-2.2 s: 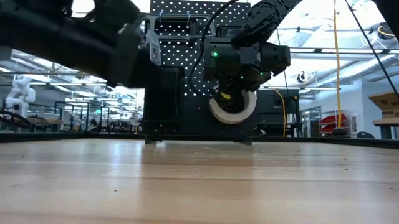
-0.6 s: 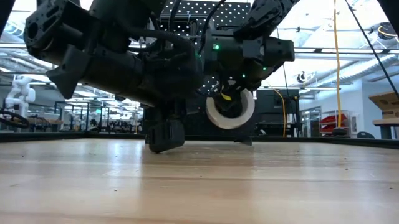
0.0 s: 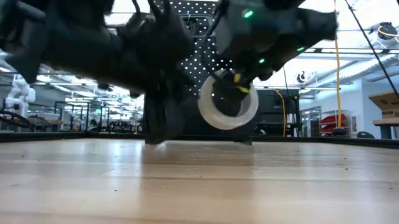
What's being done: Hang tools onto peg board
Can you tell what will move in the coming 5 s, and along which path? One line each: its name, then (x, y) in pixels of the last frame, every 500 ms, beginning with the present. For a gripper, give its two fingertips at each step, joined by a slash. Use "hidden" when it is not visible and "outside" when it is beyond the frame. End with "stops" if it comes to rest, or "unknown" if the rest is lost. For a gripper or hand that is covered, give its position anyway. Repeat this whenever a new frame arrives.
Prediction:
white masking tape roll: (228, 100) (230, 84) (233, 94) (242, 113) (249, 112) (256, 111) (292, 106) (321, 99) (336, 97) (340, 96) (333, 96)
robot's left gripper: (193, 85)/(196, 98) (187, 31)/(196, 33) (202, 47)/(215, 53) (186, 32)/(201, 35) (185, 36)/(199, 40) (192, 46)/(206, 49) (212, 66)/(223, 69) (222, 68)/(230, 62) (246, 25)/(251, 37) (282, 38)/(301, 60) (281, 50)/(300, 72)
robot's right gripper: (227, 88)/(243, 72) (227, 70)/(246, 54) (227, 74)/(244, 56) (238, 118)/(249, 101) (242, 123)/(249, 106) (268, 67)/(266, 73) (301, 49)/(298, 52) (312, 44)/(307, 47) (315, 50)/(313, 48) stops

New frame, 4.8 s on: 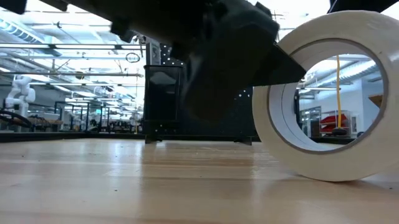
white masking tape roll: (339, 96) (321, 98) (304, 82) (233, 81) (218, 98) (227, 93) (257, 84) (280, 99) (281, 111) (271, 127) (260, 143)
robot's left gripper: (279, 51)/(298, 74) (271, 51)/(286, 69) (273, 49)/(275, 53) (224, 51)/(225, 54) (212, 74)/(213, 76) (220, 71)/(221, 73) (252, 34)/(254, 37) (250, 64)/(253, 66) (255, 84)/(257, 86) (264, 80)/(266, 83) (259, 15)/outside
robot's right gripper: (316, 50)/(314, 48) (327, 53)/(326, 48) (356, 44)/(354, 38) (358, 43)/(355, 38) (365, 44)/(355, 35) (362, 67)/(360, 57) (352, 66)/(350, 63) (311, 50)/(315, 59) (298, 85)/(298, 85) (315, 96)/(315, 96) (324, 89)/(324, 89)

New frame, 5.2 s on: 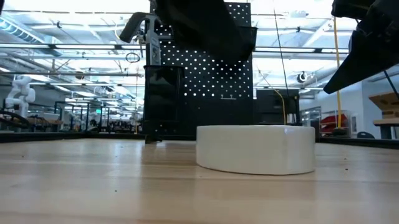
white masking tape roll: (256, 149) (256, 149) (259, 150) (259, 150) (252, 149) (239, 146) (242, 93) (230, 70) (232, 97) (235, 96) (223, 93)
robot's left gripper: (237, 57)/(241, 46) (210, 114)/(226, 108) (217, 131)/(234, 126) (222, 153)/(239, 150) (221, 146)/(234, 143) (226, 141)/(230, 141) (239, 64)/(241, 67) (232, 38)/(232, 45) (231, 71)/(231, 76) (246, 69)/(245, 75) (228, 65)/(228, 71)
robot's right gripper: (326, 91)/(326, 91) (326, 91)/(326, 91) (326, 91)/(326, 91) (326, 91)/(326, 91) (326, 91)/(326, 91) (326, 91)/(326, 91) (337, 93)/(337, 93) (342, 90)/(342, 90) (342, 90)/(342, 90) (343, 90)/(343, 90) (337, 86)/(337, 86)

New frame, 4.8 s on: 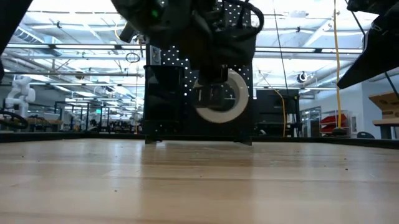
white masking tape roll: (220, 96) (228, 90) (229, 95) (228, 102) (225, 102) stops
robot's left gripper: (224, 70)/(224, 76) (230, 65)/(230, 70) (228, 74)/(228, 79) (228, 79)/(228, 84) (226, 78)/(226, 86) (225, 78)/(225, 86) (227, 71)/(229, 80) (225, 80)/(226, 88) (225, 80)/(226, 88) (219, 78)/(220, 86) (222, 79)/(223, 87)
robot's right gripper: (340, 87)/(340, 87) (337, 86)/(337, 86) (337, 86)/(337, 86) (337, 86)/(337, 86) (337, 86)/(337, 86) (337, 86)/(337, 86) (337, 86)/(337, 86) (337, 86)/(337, 86) (337, 86)/(337, 86) (312, 74)/(312, 74) (312, 63)/(312, 63)

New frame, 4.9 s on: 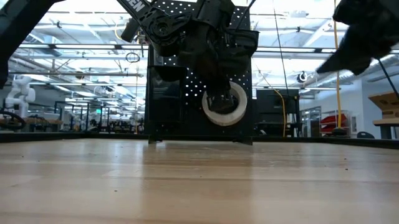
white masking tape roll: (224, 103) (226, 104) (225, 104) (224, 104) (225, 107) (226, 109) stops
robot's left gripper: (220, 79)/(222, 87) (222, 79)/(224, 87) (221, 80)/(223, 88) (221, 80)/(222, 88) (222, 80)/(224, 88) (228, 78)/(229, 86) (225, 77)/(226, 85) (228, 72)/(230, 80) (227, 50)/(231, 59) (186, 19)/(191, 28) (143, 39)/(150, 43)
robot's right gripper: (319, 76)/(319, 76) (290, 71)/(290, 71) (258, 78)/(258, 78) (232, 94)/(232, 94) (234, 99)/(234, 99) (235, 100)/(235, 100) (233, 96)/(233, 96) (232, 96)/(232, 96) (229, 95)/(229, 95) (243, 87)/(243, 87) (260, 92)/(260, 92)

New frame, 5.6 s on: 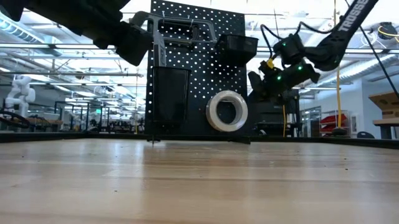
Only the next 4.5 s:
robot's left gripper: (139, 44)/(146, 48) (138, 43)/(145, 48) (138, 43)/(145, 48) (138, 42)/(145, 47) (145, 27)/(151, 29) outside outside (136, 9)/(136, 4) (125, 32)/(124, 27) (114, 40)/(114, 34)
robot's right gripper: (244, 101)/(244, 101) (242, 107)/(242, 107) (241, 112)/(241, 112) (256, 98)/(256, 98) (270, 76)/(270, 76) (257, 33)/(257, 33) outside (255, 21)/(255, 21) (265, 44)/(265, 44) (282, 59)/(282, 59)

